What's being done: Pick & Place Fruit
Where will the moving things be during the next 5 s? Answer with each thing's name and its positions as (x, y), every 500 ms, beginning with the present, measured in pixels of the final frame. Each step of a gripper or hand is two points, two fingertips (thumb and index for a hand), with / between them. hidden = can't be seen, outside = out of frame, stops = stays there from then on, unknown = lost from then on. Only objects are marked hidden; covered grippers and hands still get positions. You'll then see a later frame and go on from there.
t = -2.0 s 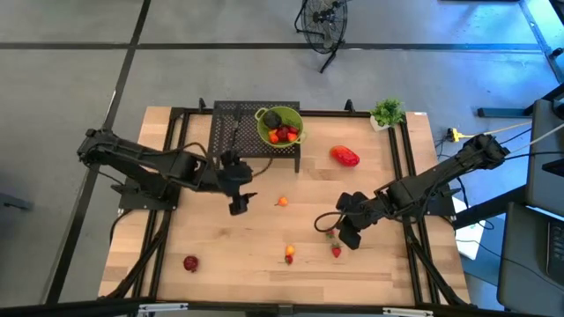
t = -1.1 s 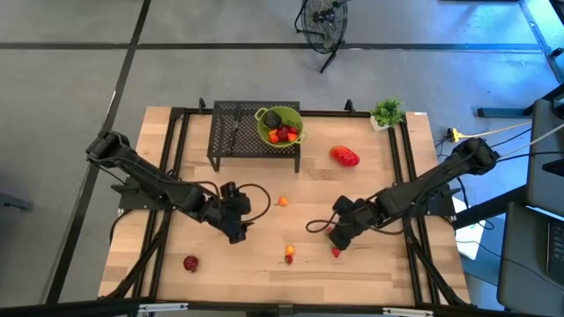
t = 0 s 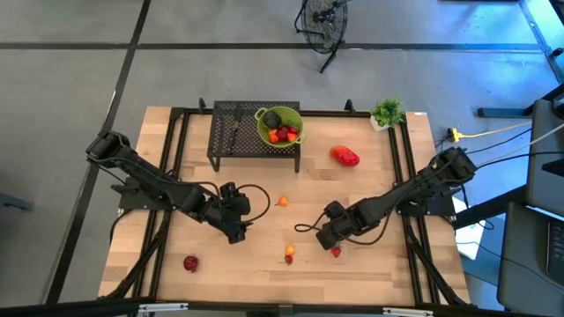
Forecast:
robot's right gripper: (327, 236)/(337, 229) (324, 232)/(334, 226) (326, 233)/(334, 228) (329, 238)/(336, 232) (328, 241)/(337, 232) (330, 240)/(337, 228) (332, 236)/(336, 229) (333, 236)/(336, 230) (333, 238)/(337, 231) (332, 240)/(336, 233) (320, 241)/(323, 235)

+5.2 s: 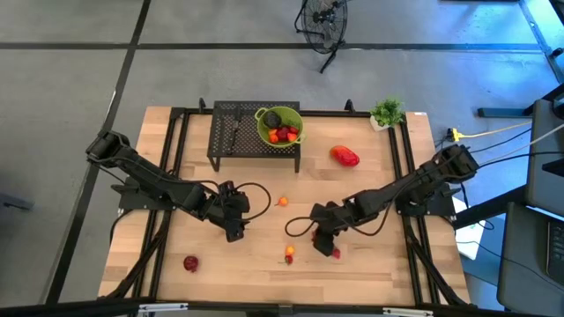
red strawberry: (316, 235) (299, 226) (284, 214) (275, 193) (271, 172) (281, 150) (290, 133) stops
robot's left gripper: (245, 203)/(249, 222) (245, 203)/(249, 222) (245, 203)/(249, 222) (245, 203)/(250, 221) (245, 203)/(250, 221) (245, 203)/(250, 221) (244, 200)/(248, 219) (231, 187)/(240, 202) (234, 187)/(228, 205) (239, 193)/(229, 208) (239, 190)/(228, 205)
robot's right gripper: (313, 240)/(315, 234) (294, 233)/(295, 227) (280, 221)/(280, 215) (271, 198)/(271, 191) (264, 176)/(265, 168) (270, 152)/(271, 147) (284, 159)/(284, 159) (308, 180)/(308, 178) (322, 190)/(322, 189) (320, 194)/(320, 194) (320, 195)/(320, 193)

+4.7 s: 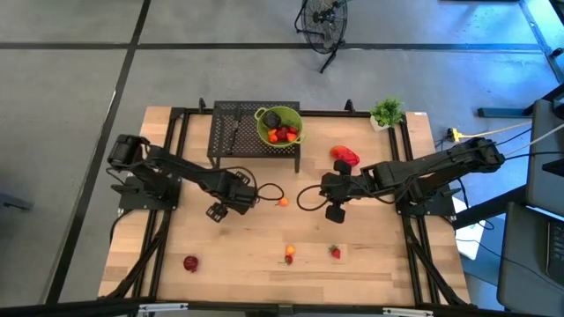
robot's left gripper: (238, 193)/(228, 208) (244, 192)/(234, 207) (242, 193)/(232, 207) (241, 194)/(232, 207) (238, 196)/(231, 207) (237, 197)/(231, 206) (235, 198)/(231, 205) (236, 198)/(232, 205) (239, 199)/(236, 206) (246, 206)/(242, 213) (261, 212)/(257, 219)

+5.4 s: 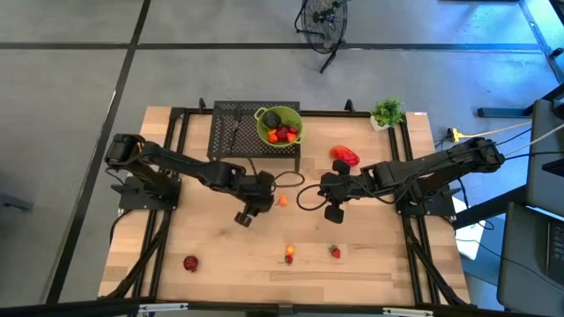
crimson strawberry: hidden (276, 174) (281, 140) (275, 116) (274, 121) (275, 127) (277, 134) (279, 138) stops
robot's left gripper: (270, 204)/(266, 211) (282, 171)/(279, 180) (287, 132)/(287, 142) (277, 111)/(281, 119) (275, 119)/(280, 127) (275, 121)/(280, 129) (275, 121)/(280, 129) (266, 126)/(270, 135) (251, 165)/(253, 172) (241, 191)/(242, 198) (235, 198)/(236, 204)
robot's right gripper: (318, 194)/(319, 194) (318, 194)/(318, 194) (318, 194)/(318, 194) (316, 194)/(316, 194) (316, 195)/(316, 193) (316, 195)/(316, 193) (316, 194)/(316, 194) (304, 197)/(304, 194) (298, 210)/(297, 207) (305, 235)/(302, 226) (323, 242)/(324, 231)

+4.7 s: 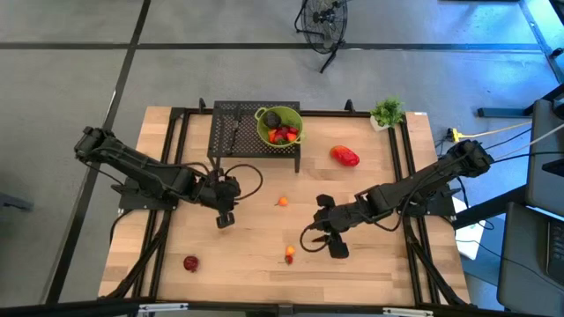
robot's right gripper: (312, 241)/(310, 230) (327, 245)/(329, 235) (335, 258)/(340, 252) (337, 250)/(342, 245) (334, 253)/(343, 242) (333, 258)/(343, 248) (333, 256)/(342, 248) (335, 252)/(341, 248) stops

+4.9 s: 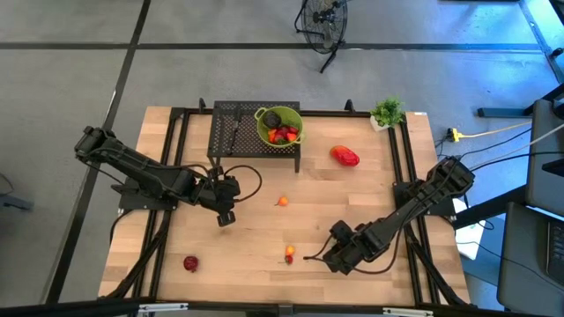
strawberry with green leaves: hidden hidden hidden (291, 227) (281, 211) (276, 192) (284, 168) (291, 138) (294, 126) stops
human hand: outside outside outside outside outside (72, 85)/(79, 88) (133, 87)/(130, 93) outside outside outside outside
robot's right gripper: (335, 252)/(340, 247) (322, 248)/(326, 243) (304, 242)/(307, 237) (288, 233)/(291, 227) (276, 217)/(278, 211) (272, 197)/(274, 190) (279, 172)/(281, 164) (285, 138)/(290, 131) (293, 124)/(298, 118) (293, 128)/(298, 123) (291, 130)/(296, 124)

